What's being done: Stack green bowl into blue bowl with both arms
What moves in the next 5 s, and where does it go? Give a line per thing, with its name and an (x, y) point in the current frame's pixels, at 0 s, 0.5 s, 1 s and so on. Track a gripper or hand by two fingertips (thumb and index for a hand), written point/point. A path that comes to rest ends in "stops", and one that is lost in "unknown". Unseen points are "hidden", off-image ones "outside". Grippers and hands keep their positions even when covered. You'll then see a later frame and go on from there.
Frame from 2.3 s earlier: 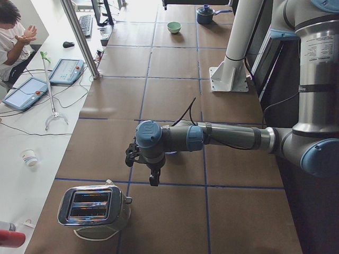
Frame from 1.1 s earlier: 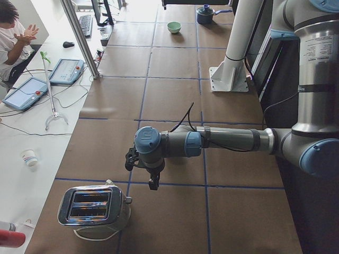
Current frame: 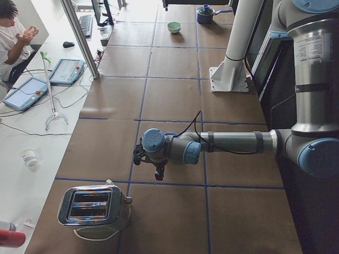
blue bowl: (170, 143) (170, 143) (170, 142) (169, 135) (163, 104) (159, 79) (164, 77) (169, 76) stops
hand on the left: (17, 34)/(32, 29) (17, 34)/(30, 27) (16, 33)/(25, 26) (15, 31)/(19, 26) (15, 33)/(20, 28) (15, 34)/(20, 30) (13, 36)/(19, 31) (11, 38)/(17, 32) (10, 36)/(16, 31) (10, 35)/(15, 29) (11, 33)/(16, 29)
hand on the right: (28, 30)/(34, 26) (27, 30)/(32, 26) (26, 31)/(32, 27) (26, 32)/(32, 28) (25, 32)/(30, 28) (25, 33)/(28, 29) (24, 34)/(27, 30) (23, 34)/(25, 31) (22, 34)/(24, 30) stops
robot's left gripper: (162, 177)/(165, 159) (167, 170)/(167, 154) (170, 163)/(171, 148) (170, 151)/(170, 148) (157, 111)/(157, 110) (164, 83)/(164, 83) (169, 80)/(169, 80) (171, 81)/(171, 80) (170, 79)/(169, 73) (162, 72)/(160, 60) (157, 75)/(155, 63)
robot's right gripper: (168, 13)/(166, 11) (168, 15)/(166, 12) (169, 16)/(167, 13) (169, 16)/(167, 14) (169, 16)/(167, 14) (169, 16)/(167, 14) (169, 16)/(167, 14) (169, 16)/(166, 14) (169, 17)/(166, 15) (168, 20)/(166, 17) (171, 23)/(171, 19)

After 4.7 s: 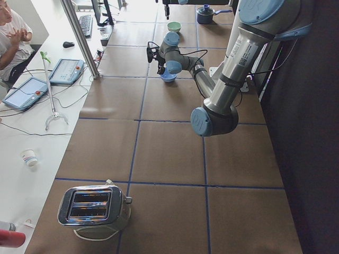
green bowl: (174, 28) (174, 28) (174, 28) (173, 28) (169, 32) (168, 40) (169, 53) (170, 66) (170, 71) stops
hand on the left: (10, 34)/(14, 29) (11, 33)/(17, 29) (11, 35)/(17, 30) (11, 37)/(16, 32) (11, 38)/(16, 34) (12, 39)/(16, 35) (13, 38)/(19, 35) (14, 38)/(21, 34) (13, 39)/(22, 35) (12, 40)/(21, 38) (14, 41)/(21, 39)
hand on the right: (21, 32)/(23, 29) (21, 33)/(23, 30) (21, 34)/(21, 32) (21, 35)/(19, 34) (22, 36)/(19, 37) (23, 37)/(19, 38) (23, 36)/(19, 37) (23, 36)/(18, 35) (22, 35)/(16, 36) (21, 35)/(14, 36) (22, 37)/(16, 39)
robot's left gripper: (159, 73)/(157, 61) (156, 76)/(154, 64) (156, 77)/(154, 65) (156, 77)/(154, 65) (156, 76)/(154, 64) (153, 70)/(151, 57) stops
robot's right gripper: (169, 21)/(167, 19) (173, 24)/(173, 20) (176, 29)/(176, 25) (177, 31)/(177, 29) (173, 30)/(173, 30) (170, 45)/(170, 45) (173, 65)/(173, 65) (174, 69)/(174, 69) stops

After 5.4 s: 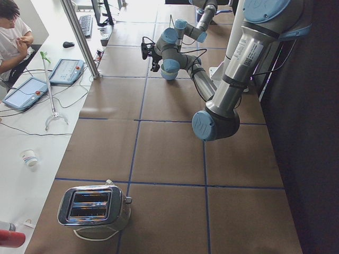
hand on the left: (16, 41)/(22, 39) (19, 41)/(25, 40) (21, 42)/(27, 41) (25, 43)/(32, 42) (29, 44)/(36, 45) (31, 44)/(39, 46) outside outside outside outside outside
hand on the right: (23, 38)/(17, 40) (24, 39)/(20, 41) (25, 39)/(22, 42) (28, 41)/(28, 44) (31, 43)/(35, 46) (32, 44)/(38, 47) outside outside outside outside outside
robot's left gripper: (152, 70)/(150, 57) (152, 72)/(150, 59) (152, 76)/(150, 63) (153, 96)/(154, 84) (150, 129)/(155, 116) (147, 158)/(154, 142) (159, 180)/(163, 161) (167, 189)/(170, 169) (168, 189)/(172, 170) (164, 188)/(169, 169) (160, 185)/(165, 167)
robot's right gripper: (172, 70)/(173, 69) (170, 56)/(174, 55) (166, 39)/(171, 38) (163, 17)/(165, 15) (165, 6)/(164, 2) (167, 3)/outside (167, 3)/outside (169, 4)/(167, 1) (170, 5)/(167, 2) (169, 6)/(166, 3) (167, 9)/(165, 5)

